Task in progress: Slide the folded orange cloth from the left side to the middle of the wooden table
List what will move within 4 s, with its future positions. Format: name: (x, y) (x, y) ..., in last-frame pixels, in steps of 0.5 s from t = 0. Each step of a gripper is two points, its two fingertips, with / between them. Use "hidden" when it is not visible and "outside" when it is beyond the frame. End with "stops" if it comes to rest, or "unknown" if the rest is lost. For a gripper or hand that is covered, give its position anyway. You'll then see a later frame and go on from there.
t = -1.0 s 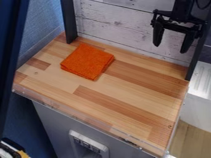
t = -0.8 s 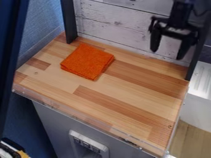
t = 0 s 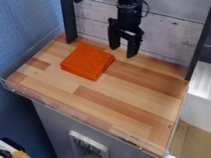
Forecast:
folded orange cloth: (88, 61) (88, 61) (88, 61) (88, 61) (88, 61) (88, 61) (89, 62) (104, 67) (121, 73)
black robot gripper: (113, 49)/(130, 58) (100, 49)/(112, 57) (87, 48)/(97, 57) (84, 52)/(89, 57) (84, 58)/(86, 59) (86, 61)/(89, 62) (89, 65)/(91, 66) (105, 70)/(107, 71) (122, 76)/(125, 77)

